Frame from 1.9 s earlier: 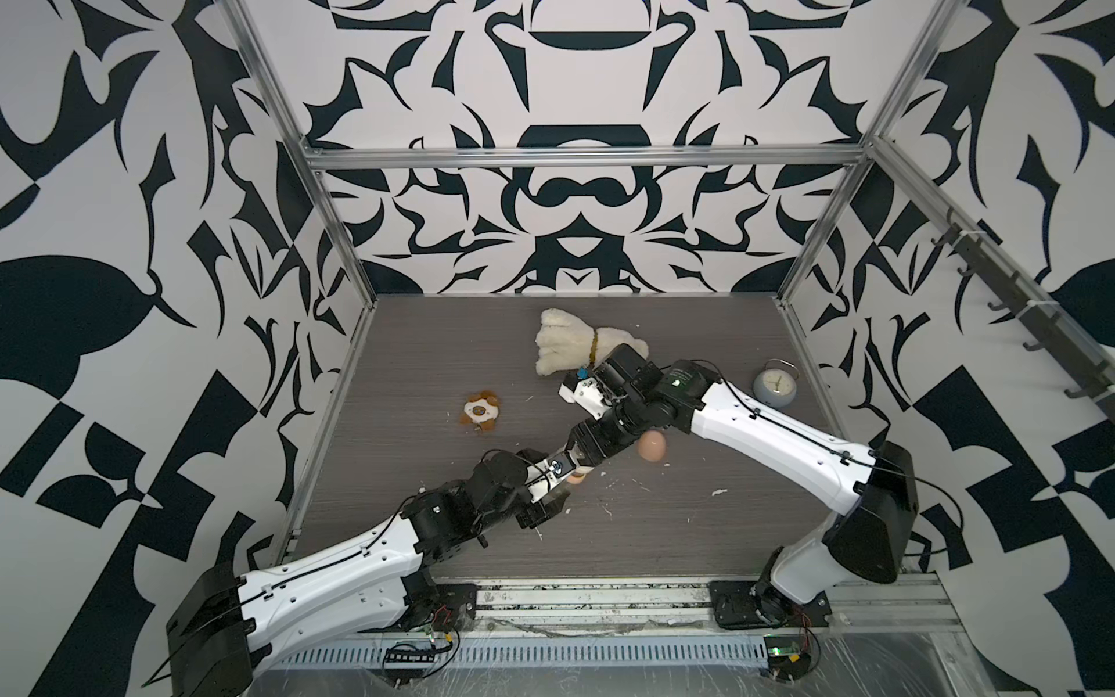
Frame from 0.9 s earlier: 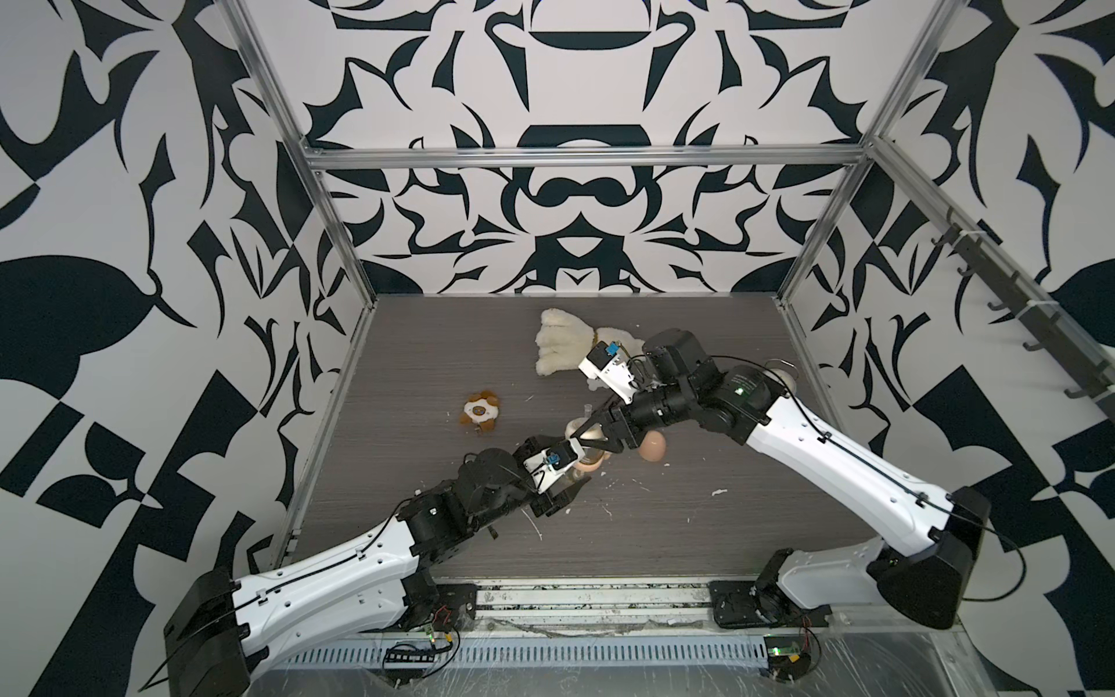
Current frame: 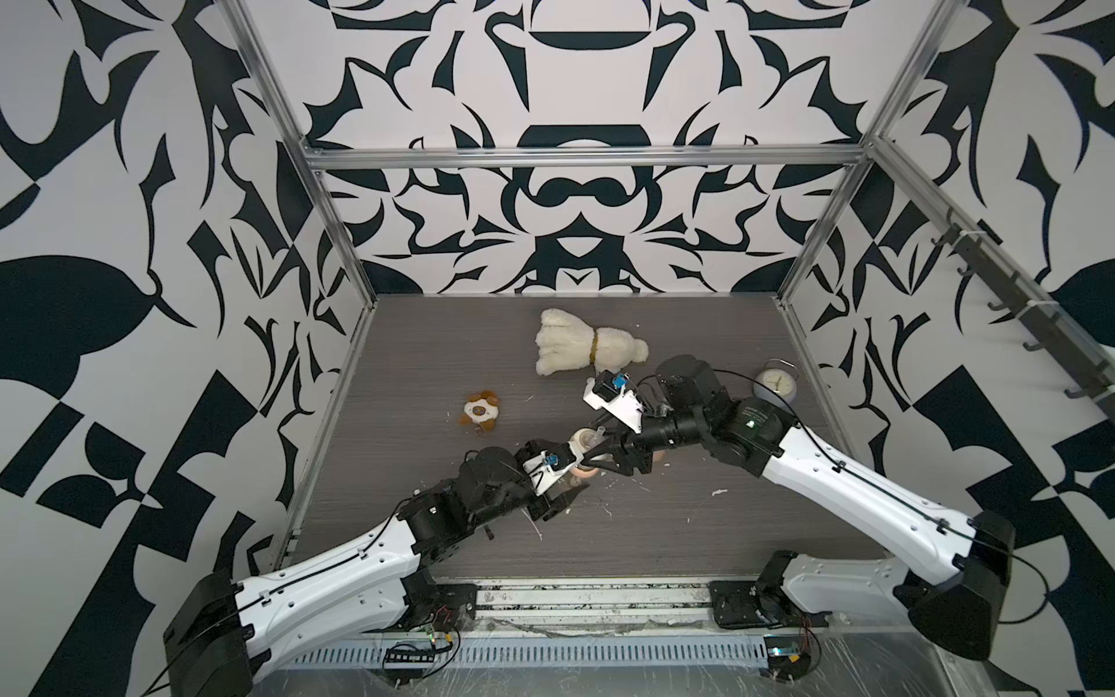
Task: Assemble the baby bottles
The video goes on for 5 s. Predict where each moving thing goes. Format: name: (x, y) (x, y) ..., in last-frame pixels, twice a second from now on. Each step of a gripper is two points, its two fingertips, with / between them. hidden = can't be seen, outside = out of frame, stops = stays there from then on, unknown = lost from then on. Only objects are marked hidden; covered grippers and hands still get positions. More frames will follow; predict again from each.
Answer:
baby bottle with pink handles: (582, 464) (582, 469) (583, 468) (584, 465) (583, 469) (583, 476) (583, 476) (583, 470) (589, 455) (593, 436) (596, 432)
robot's left gripper: (567, 446)/(586, 483) (569, 453)/(586, 490) (569, 454)/(586, 491) (566, 449)/(585, 484) (569, 450)/(587, 486) (575, 465)/(589, 503) (571, 463)/(587, 500) (569, 457)/(586, 491) (579, 435)/(600, 464) (578, 431)/(603, 452) (580, 417)/(614, 445)
robot's right gripper: (581, 460)/(587, 436) (586, 471)/(589, 444) (586, 471)/(590, 444) (580, 460)/(589, 439) (580, 468)/(589, 443) (585, 490)/(586, 460) (578, 485)/(582, 456) (578, 475)/(587, 449) (595, 493)/(618, 449) (657, 408)/(700, 396) (669, 397)/(712, 388)

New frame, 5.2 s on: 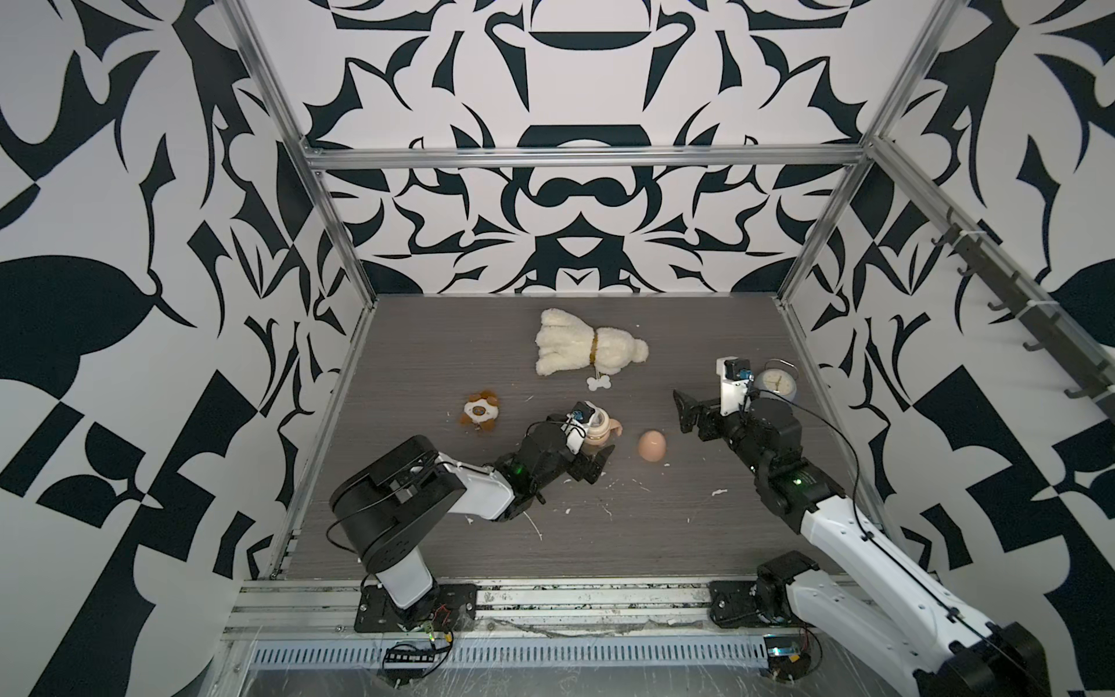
pink dome bottle cap: (652, 446) (652, 446) (652, 446) (652, 446) (652, 446) hidden hidden (648, 416) (601, 403) (595, 401) (597, 392)
robot's left gripper: (579, 419)/(613, 447) (509, 405)/(556, 418) (393, 408)/(440, 390) (437, 391)/(481, 386) (489, 392)/(529, 398) stops
robot's right gripper: (677, 395)/(721, 387) (700, 402)/(745, 403) (690, 416)/(733, 411) (671, 414)/(709, 399) (649, 449)/(680, 432) (640, 453)/(667, 436) (643, 453)/(661, 440) (646, 437)/(660, 427) (597, 407)/(607, 392) (595, 416)/(605, 400) (596, 404)/(607, 388)

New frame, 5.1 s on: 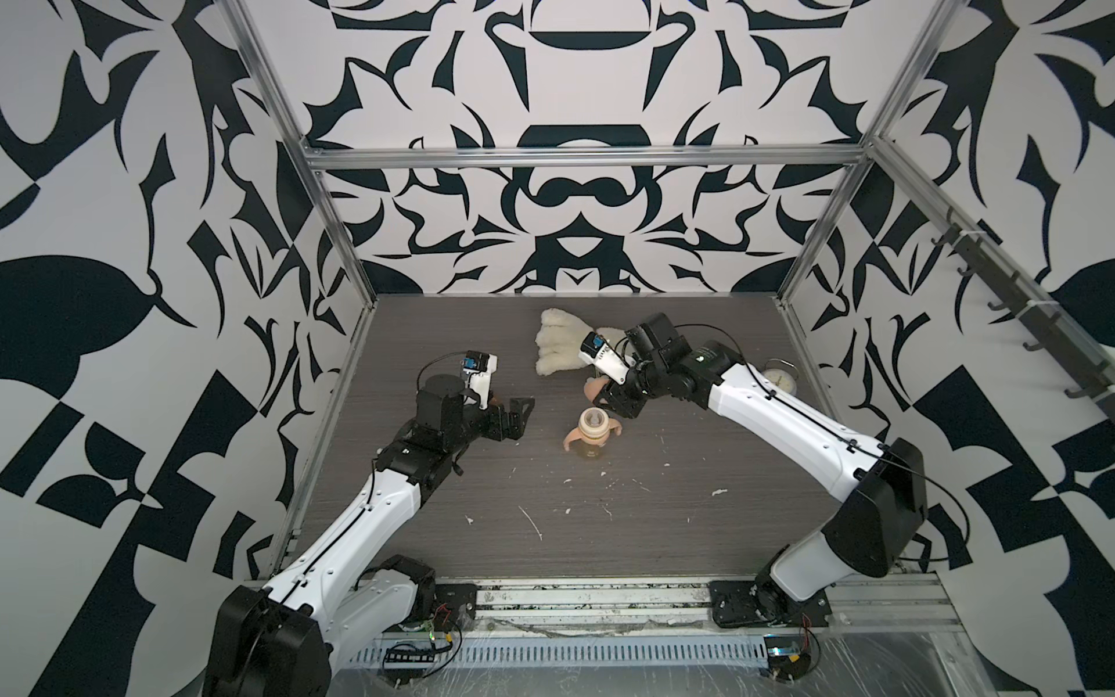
pink dome bottle cap: (598, 390) (592, 403) (591, 411) stops
robot's right gripper: (596, 402)/(607, 387) (592, 410)/(602, 395) (590, 420)/(599, 405) stops

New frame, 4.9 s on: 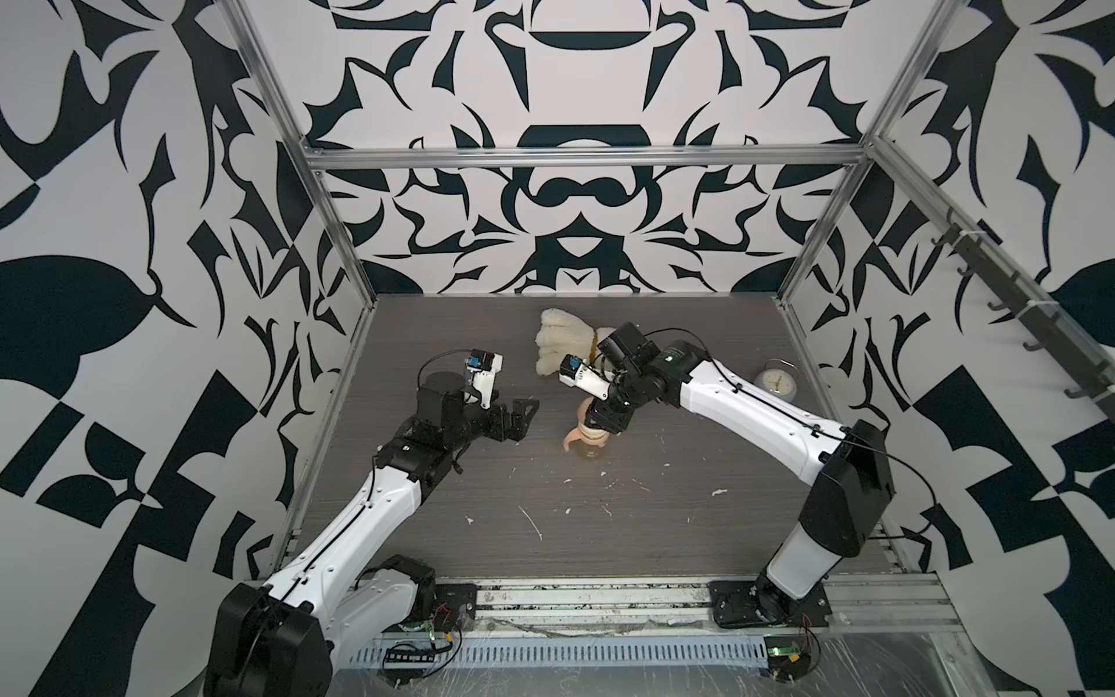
robot's left gripper: (500, 393)/(539, 405) (501, 393)/(539, 404) (501, 390)/(540, 401) (533, 383)/(570, 392) (554, 396)/(588, 406) (559, 396)/(592, 406) (561, 397)/(593, 408) stops
robot's right gripper: (587, 423)/(597, 403) (586, 428)/(597, 407) (584, 444)/(603, 408) (611, 399)/(642, 383) (596, 409)/(624, 398) (596, 412)/(624, 402) (596, 413)/(621, 404) (599, 427)/(622, 420) (603, 430)/(625, 424) (613, 422)/(638, 414) (634, 405)/(663, 399)

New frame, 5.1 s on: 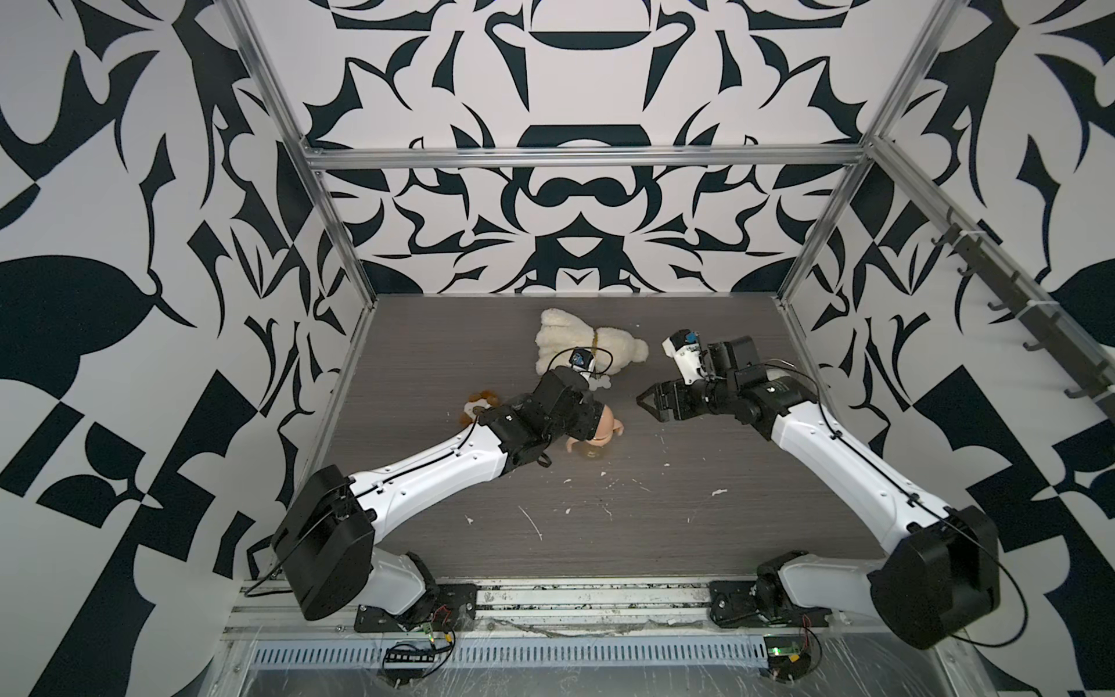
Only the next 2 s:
robot's left gripper: (570, 398)/(601, 413) (566, 399)/(599, 414) (542, 389)/(586, 407) (540, 387)/(584, 406) (394, 405)/(440, 391)
robot's right gripper: (640, 402)/(669, 395) (645, 404)/(676, 398) (649, 410)/(684, 401) (668, 417)/(709, 409) (689, 431)/(732, 422)

